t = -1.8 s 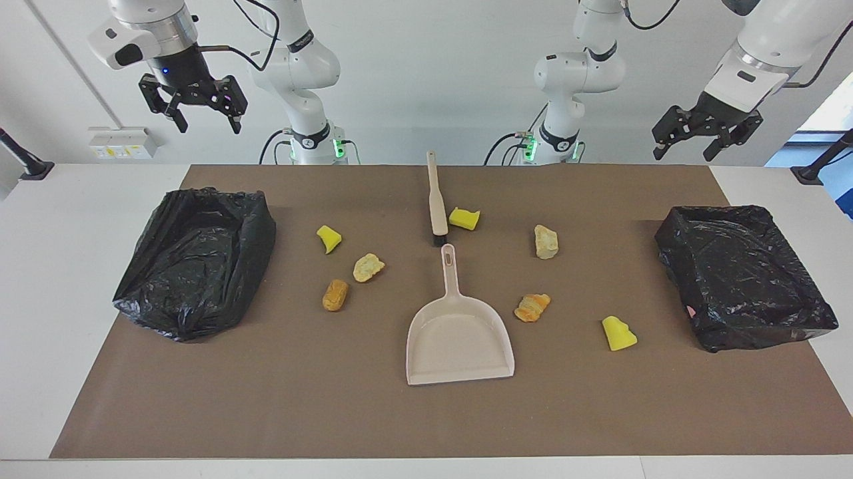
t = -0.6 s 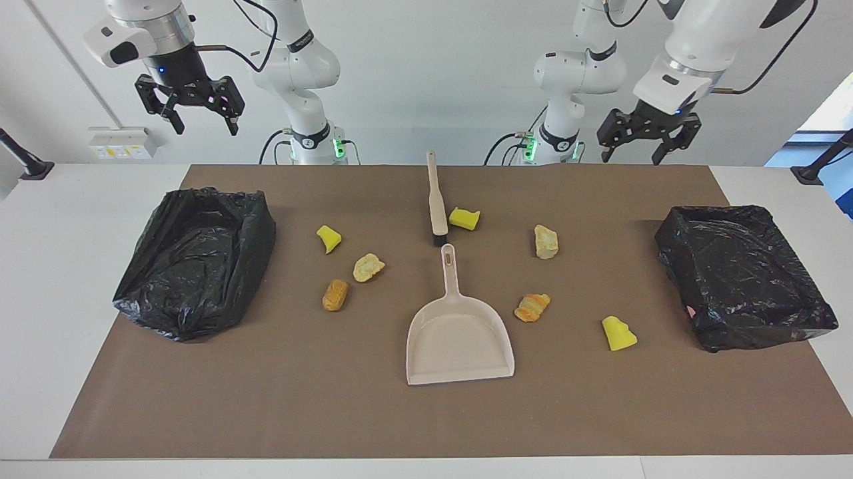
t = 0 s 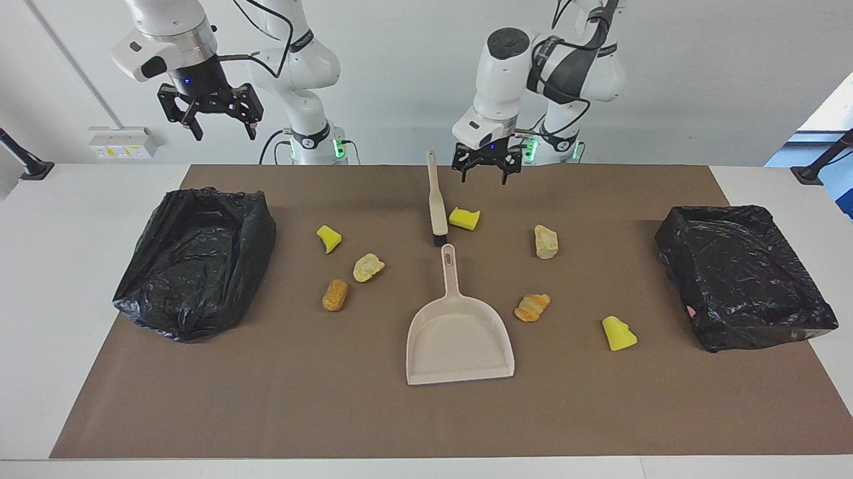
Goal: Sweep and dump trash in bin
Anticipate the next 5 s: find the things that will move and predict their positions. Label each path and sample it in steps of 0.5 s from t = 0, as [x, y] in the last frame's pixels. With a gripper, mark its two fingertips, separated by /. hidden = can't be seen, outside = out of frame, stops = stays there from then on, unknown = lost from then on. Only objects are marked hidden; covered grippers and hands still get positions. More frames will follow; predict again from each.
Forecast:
beige dustpan: [458, 335] [458, 335] [458, 335] [458, 335] [458, 335] [458, 335] [457, 335] [443, 326] [437, 301] [445, 276] [451, 266]
beige hand brush: [437, 204] [437, 204] [437, 204] hidden hidden [484, 225] [529, 240] [575, 234] [629, 250] [650, 297] [622, 321]
yellow sponge piece: [464, 218] [464, 218] [464, 218] [464, 218] [468, 218] [498, 218] [529, 224] [529, 233] stops
yellow and green sponge piece: [618, 334] [618, 334] [618, 334] [618, 334] [618, 334] [618, 334] [618, 334] [618, 334] [618, 334] [618, 334] [599, 327]
robot's left gripper: [455, 182]/[490, 184] [420, 179]/[451, 181] [424, 178]/[441, 178] [424, 176]/[436, 176] [432, 179]/[440, 179] [474, 191]/[483, 190] [520, 208]/[529, 206] [556, 199]/[566, 197] [612, 216]/[621, 214] [635, 278]/[646, 278] [616, 286]/[627, 287]
robot's right gripper: [202, 137]/[251, 137] [211, 155]/[259, 154] [276, 204]/[322, 203] [361, 248]/[404, 247] [413, 283]/[453, 281] [431, 280]/[468, 277] [441, 277]/[456, 276] [421, 272]/[434, 271] [385, 250]/[396, 243] [393, 244]/[400, 235] [396, 245]/[401, 236]

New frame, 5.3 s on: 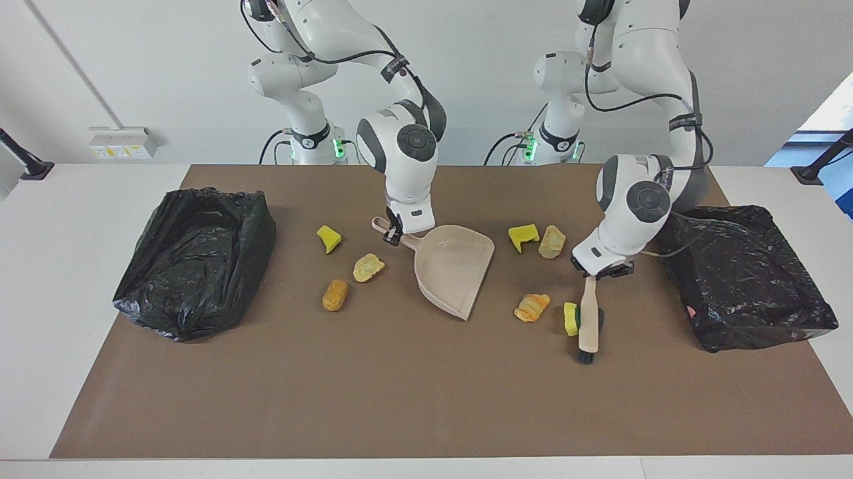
beige hand brush: [589, 313] [536, 286] [484, 254] [496, 225] [527, 204] [565, 205] [569, 210] [518, 225] [477, 228] [461, 221] [468, 221]
yellow sponge piece: [524, 237] [524, 237] [524, 237] [524, 237] [524, 237] [524, 237] [524, 237] [490, 237] [455, 233] [440, 228] [443, 232]
yellow and green sponge piece: [573, 318] [516, 289] [456, 275] [463, 268] [470, 252] [470, 235] [466, 234] [448, 236] [431, 241] [422, 249] [422, 249]
pale bread chunk: [552, 241] hidden [552, 241] [552, 241] [552, 241] [552, 241] [552, 241] [510, 255] [468, 266] [450, 265] [450, 265]
striped croissant piece: [532, 307] [505, 305] [465, 294] [477, 288] [491, 282] [498, 278] [498, 278] [491, 286] stops
robot's left gripper: [582, 273]/[592, 275] [517, 240]/[527, 243] [491, 209]/[500, 212] [501, 171]/[511, 173] [526, 161]/[535, 160] [554, 179]/[562, 175] [528, 188]/[536, 185] [484, 204]/[492, 201] [450, 197]/[458, 196] [458, 188]/[467, 187] [513, 212]/[522, 212]

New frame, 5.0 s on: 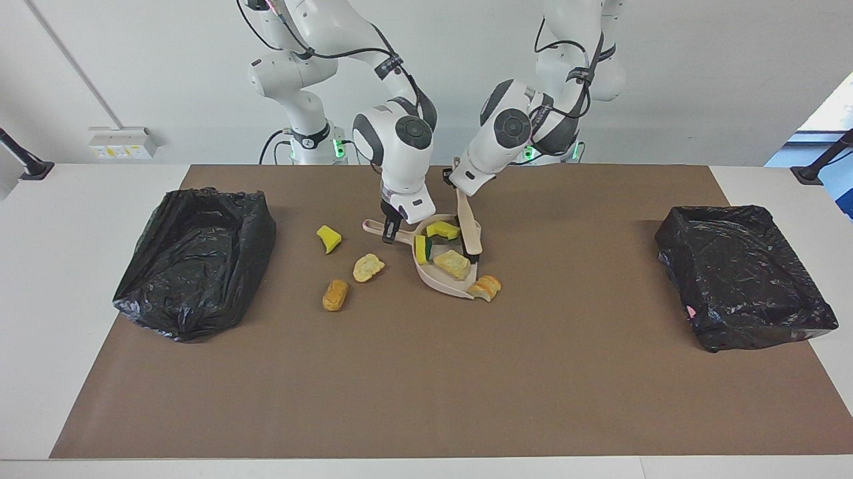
beige dustpan: [445, 254] [443, 254] [443, 254] [443, 254] [438, 254] [397, 254] [304, 249] [200, 230] [161, 211] [148, 211] [136, 214]
beige hand brush: [468, 221] [528, 266] [482, 243] [461, 227] [468, 219] [499, 188] [473, 171] [463, 171] [457, 174] stops
yellow sponge piece: [443, 232] [449, 237] [445, 236] [441, 236] [438, 236] [408, 236] [327, 230] [233, 216] [198, 202] [189, 208] [184, 213]
yellow and green sponge piece: [422, 249] [421, 246] [420, 246] [418, 246] [414, 246] [373, 241] [281, 231] [189, 209] [151, 188] [147, 194] [144, 204]
pale bread chunk: [450, 265] [449, 265] [443, 259] [439, 254] [434, 254] [395, 253] [301, 246] [200, 226] [161, 209] [156, 216] [157, 226]
striped croissant piece: [485, 287] [484, 289] [467, 280] [457, 273] [453, 273] [411, 274] [310, 273] [195, 254] [156, 237] [154, 257] [158, 282]
robot's left gripper: [513, 212]/[522, 212] [526, 231]/[535, 233] [480, 201]/[488, 204] [472, 193]/[480, 197] [494, 168]/[503, 171] [491, 154]/[500, 154] [456, 142]/[465, 142] [450, 143]/[458, 143] stops
robot's right gripper: [387, 236]/[391, 228] [387, 235]/[392, 227] [387, 235]/[392, 226] [387, 235]/[392, 226] [387, 234]/[392, 226] [348, 225]/[355, 217] [234, 204]/[247, 196] [143, 179]/[157, 173] [124, 150]/[138, 145] [116, 154]/[132, 151] [107, 152]/[123, 149]

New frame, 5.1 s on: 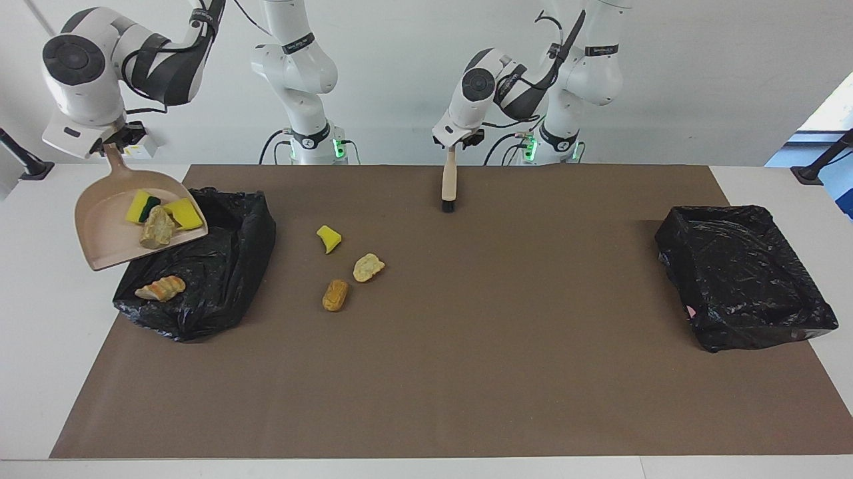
beige dustpan: [133, 214] [119, 217] [127, 207] [150, 187] [192, 182] [285, 223] [385, 269] [443, 301] [462, 310] stops
yellow sponge piece: [183, 214] [175, 230] [196, 228] [205, 222] [209, 217] hidden [209, 217] stops
yellow and green sponge piece: [143, 206] [141, 251] [144, 273] stops
pale bread chunk: [157, 228] [175, 255] [186, 249] stops
robot's left gripper: [441, 148]/[460, 149] [468, 192]/[501, 194] [535, 242]/[574, 242] [622, 219]/[667, 217] [637, 168]/[685, 168] [645, 164]/[691, 163] [652, 164]/[698, 163] stops
robot's right gripper: [102, 152]/[118, 149] [84, 155]/[101, 152] [78, 152]/[94, 147] [62, 103]/[79, 98] [132, 129]/[148, 122] [268, 160]/[283, 157] [383, 209]/[397, 209] [452, 255]/[464, 255] [456, 255]/[468, 255] [453, 257]/[469, 257] [424, 229]/[461, 229]

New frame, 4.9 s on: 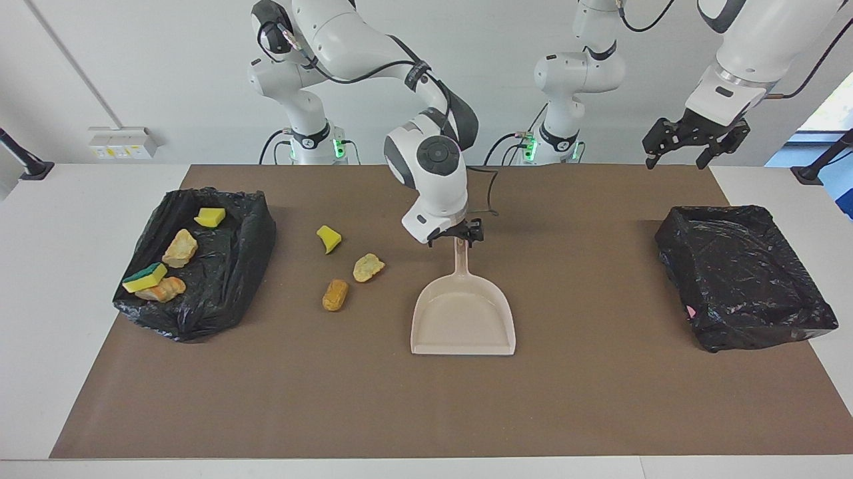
beige dustpan: [462, 311] [462, 311] [462, 311] [462, 311] [462, 311] [462, 313] [460, 316] [481, 309] [475, 288] [458, 272] [452, 265]
beige hand brush: hidden [449, 173] [449, 173] [449, 173] [449, 173] [426, 168] [394, 162] [332, 187] [313, 233] [320, 255] [350, 250]
golden brown bread roll: [335, 294] [335, 294] [335, 294] [335, 294] [335, 294] [335, 294] [335, 294] [335, 294] [335, 294] [336, 295] [360, 291]
robot's left gripper: [652, 166]/[699, 165] [601, 198]/[648, 202] [516, 246]/[556, 253] [455, 254]/[492, 261] [445, 260]/[481, 265] [453, 264]/[474, 267] [464, 269]/[476, 271] [514, 266]/[524, 273] [513, 256]/[519, 266] [499, 245]/[503, 254] [494, 243]/[498, 252]
robot's right gripper: [432, 244]/[468, 244] [430, 176]/[465, 174] [436, 143]/[467, 144] [437, 147]/[466, 149] [442, 146]/[463, 148] [447, 147]/[455, 147] [407, 131]/[416, 133] [332, 153]/[341, 155] [308, 197]/[318, 198] [303, 223]/[313, 222] [347, 213]/[356, 212]

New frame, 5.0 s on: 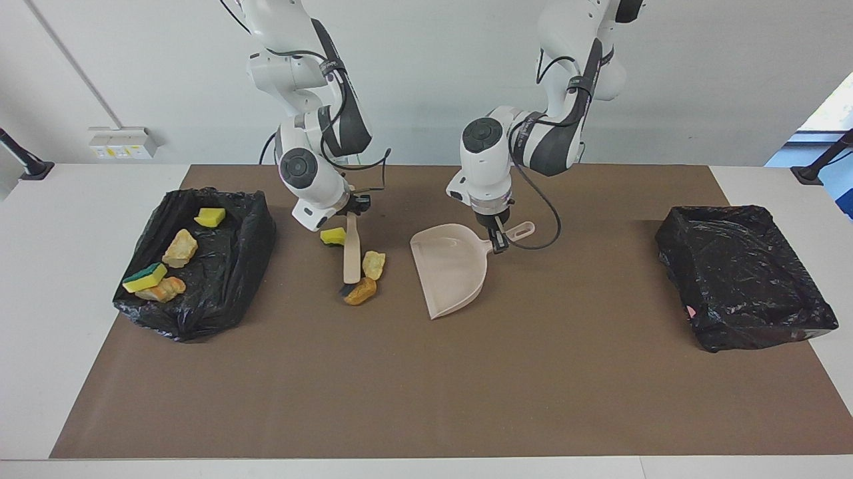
beige hand brush: [350, 250] [384, 242] [391, 228] [316, 220] [327, 223] [370, 235] [398, 241] [397, 251] [406, 248] [415, 233] [367, 245]
small yellow sponge wedge: [335, 236] [340, 241] [340, 241] [340, 241] [345, 242] [384, 252] [433, 265] [449, 270] [451, 267] [452, 264] [444, 266]
cut pastry piece: [373, 265] [403, 261] [446, 254] [448, 253] [448, 253] [448, 253] [454, 252] [458, 251] stops
golden brown bread roll: [360, 291] [393, 294] [424, 294] [424, 294] [424, 294] [424, 294] [425, 295] [426, 295] [426, 291] [424, 285] [418, 287]
robot's right gripper: [347, 213]/[356, 212] [412, 203]/[420, 202] [402, 190]/[411, 189] [322, 181]/[332, 182] [338, 189]/[347, 189] [401, 206]/[410, 205] [425, 197]/[434, 196] [368, 219]/[377, 215] [382, 222]/[391, 218] [402, 188]/[410, 184] [347, 214]/[357, 211]

